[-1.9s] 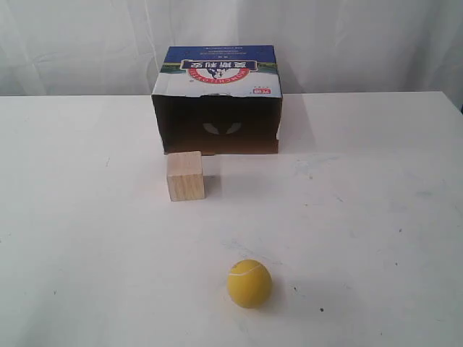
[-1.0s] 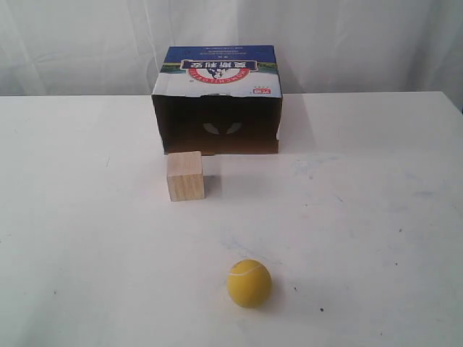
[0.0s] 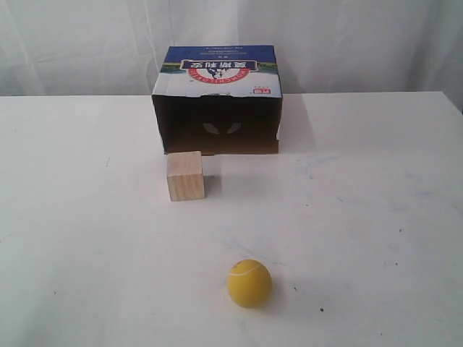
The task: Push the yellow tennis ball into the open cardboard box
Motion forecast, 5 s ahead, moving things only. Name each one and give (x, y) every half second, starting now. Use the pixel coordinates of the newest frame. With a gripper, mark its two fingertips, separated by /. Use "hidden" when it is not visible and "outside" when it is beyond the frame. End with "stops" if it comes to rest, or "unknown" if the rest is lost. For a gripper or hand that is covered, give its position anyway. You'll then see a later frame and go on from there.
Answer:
yellow tennis ball: (250, 283) (250, 283) (250, 283) (250, 283) (250, 283) (250, 283) (250, 283) (248, 280) (249, 285) (245, 281) (251, 265)
robot's right gripper: outside (327, 177)/(327, 177) (304, 152)/(304, 152) (267, 255)/(267, 255) (253, 299)/(253, 299) (246, 287)/(246, 287) (244, 291)/(244, 291) (241, 276)/(241, 276) (234, 243)/(234, 243) (240, 292)/(240, 292) (244, 255)/(244, 255)

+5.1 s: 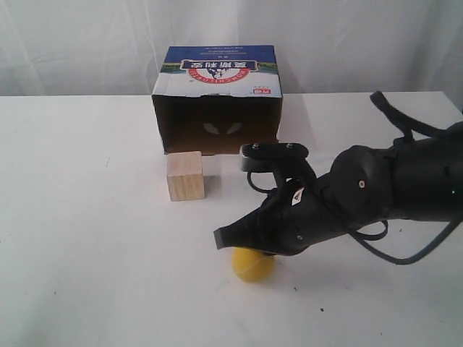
yellow tennis ball: (253, 261) (281, 242) (304, 223) (323, 204) (339, 193) (355, 183) (363, 173) (361, 164) (361, 165) (352, 171) (336, 174)
robot's right gripper: (253, 245)/(253, 245) (255, 208)/(255, 208) (297, 223)/(297, 223) (311, 210)/(311, 210) (337, 160)/(337, 160) (356, 173)/(356, 173) (354, 152)/(354, 152) (363, 159)/(363, 159) (365, 166)/(365, 166) (334, 170)/(334, 170) (350, 146)/(350, 146)

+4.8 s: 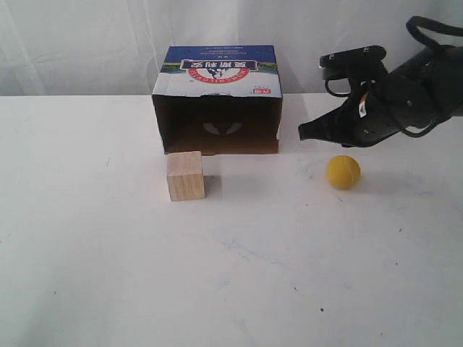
yellow tennis ball: (343, 172) (325, 176) (306, 182) (287, 190) (280, 200) (276, 201) (269, 190) hidden (265, 148) hidden (243, 137)
robot's right gripper: (344, 137)/(344, 137) (345, 155)/(345, 155) (315, 156)/(316, 156) (290, 163)/(290, 163) (283, 177)/(283, 177) (281, 181)/(281, 181) (261, 140)/(262, 140) (260, 189)/(260, 189) (259, 187)/(259, 187) (250, 151)/(250, 151) (238, 143)/(238, 143)

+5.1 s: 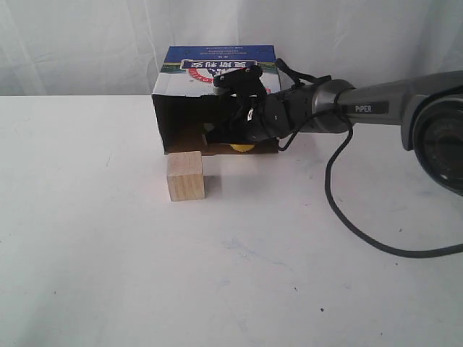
yellow tennis ball: (243, 137) (250, 124) (245, 108) (242, 95) (242, 93) (242, 95) (242, 100) (242, 108) (237, 108) (241, 104) (250, 100)
robot's right gripper: (237, 133)/(237, 133) (241, 117)/(241, 117) (277, 159)/(277, 159) (409, 100)/(409, 100) outside outside outside outside outside outside outside

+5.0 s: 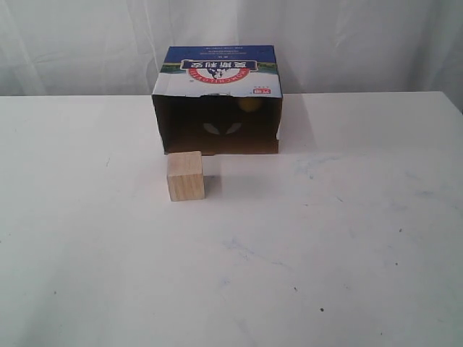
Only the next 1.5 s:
yellow tennis ball: (250, 100) (247, 100) (244, 104) (239, 106)

